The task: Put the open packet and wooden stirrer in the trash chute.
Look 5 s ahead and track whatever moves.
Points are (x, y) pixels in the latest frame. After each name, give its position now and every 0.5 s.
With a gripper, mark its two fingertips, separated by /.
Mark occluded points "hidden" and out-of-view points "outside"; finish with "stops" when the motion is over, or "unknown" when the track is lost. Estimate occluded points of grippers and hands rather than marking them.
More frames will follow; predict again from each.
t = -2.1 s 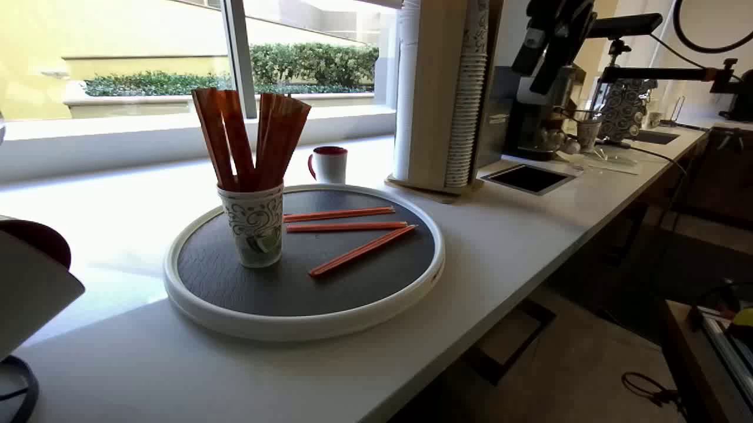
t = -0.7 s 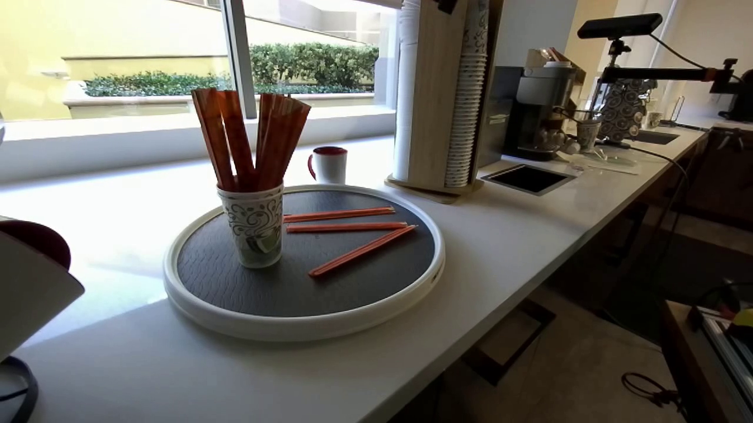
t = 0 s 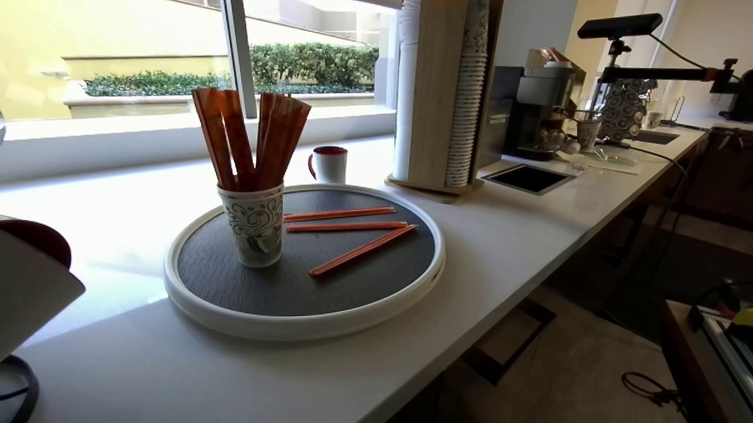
gripper: outside outside (327, 37)/(323, 36) (308, 63)/(306, 63) (298, 76)/(297, 77) (296, 82)/(296, 82) (292, 87)/(291, 88) (286, 88)/(286, 89) (286, 91)/(285, 92) stops

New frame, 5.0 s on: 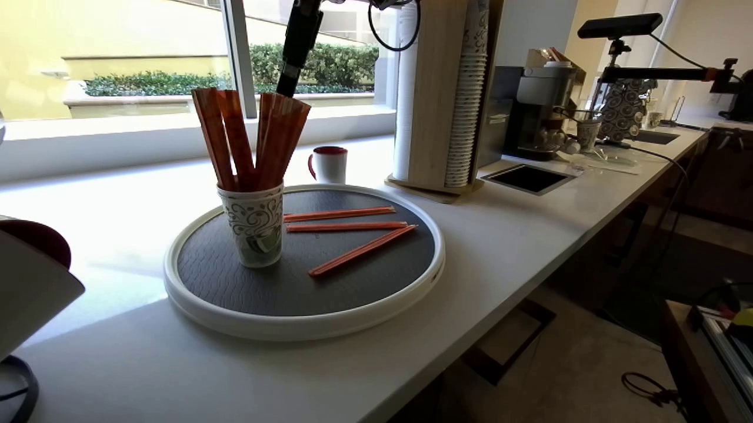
open orange packet: (264, 168) (263, 168) (261, 165) (259, 152) (253, 106) (238, 51) (192, 6) hidden (299, 4) (324, 17) (340, 63)
wooden stirrer: (268, 165) (268, 162) (269, 126) (272, 85) (274, 43) hidden hidden hidden hidden hidden hidden
gripper: (285, 95)/(285, 95) (283, 93)/(283, 93) (273, 55)/(273, 55) (281, 10)/(280, 9) outside outside outside outside outside outside outside

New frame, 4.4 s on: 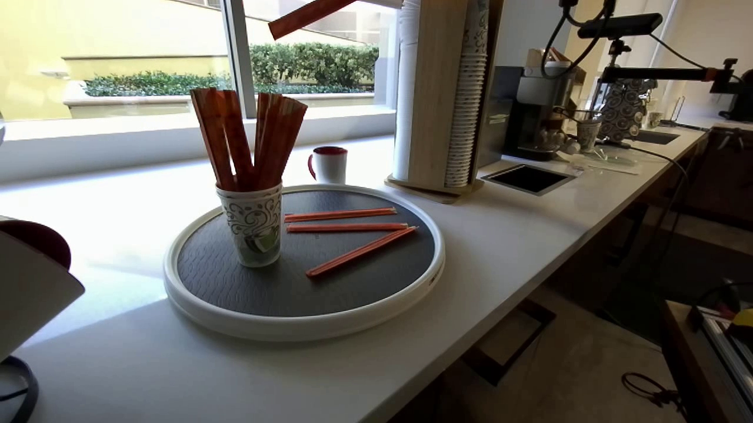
open orange packet: (321, 8) (337, 54) (352, 100) (386, 134) (412, 140) (424, 136) (416, 147) (435, 153) (484, 145) (555, 155) (593, 149)
wooden stirrer: hidden hidden (394, 74) (425, 108) (448, 115) (458, 113) (454, 119) (476, 116) (525, 98) (587, 110) (622, 106)
gripper: outside outside (432, 50)/(431, 48) (458, 100)/(456, 98) (481, 90)/(479, 88) (495, 95)/(493, 93) (485, 99)/(483, 97) (509, 89)/(507, 87) (558, 61)/(557, 59) (617, 68)/(615, 67) (646, 68)/(644, 68)

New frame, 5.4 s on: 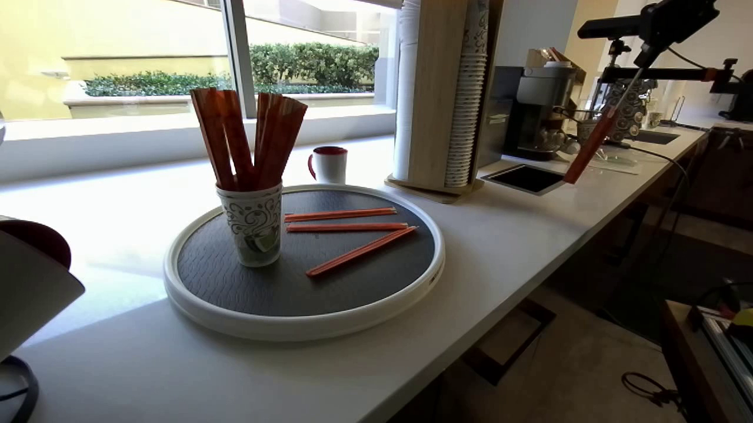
open orange packet: (591, 145) (572, 132) (572, 129) (562, 134) (544, 137) hidden hidden hidden hidden hidden hidden
wooden stirrer: (619, 103) (595, 100) (592, 101) (584, 112) (565, 115) hidden hidden hidden hidden hidden hidden
gripper: (643, 66)/(640, 66) (617, 65)/(615, 66) (614, 74)/(612, 75) (602, 87)/(600, 87) (582, 94)/(580, 95) (590, 94)/(569, 99) (583, 107)/(552, 115) (587, 104)/(561, 110) (640, 43)/(624, 40) outside outside

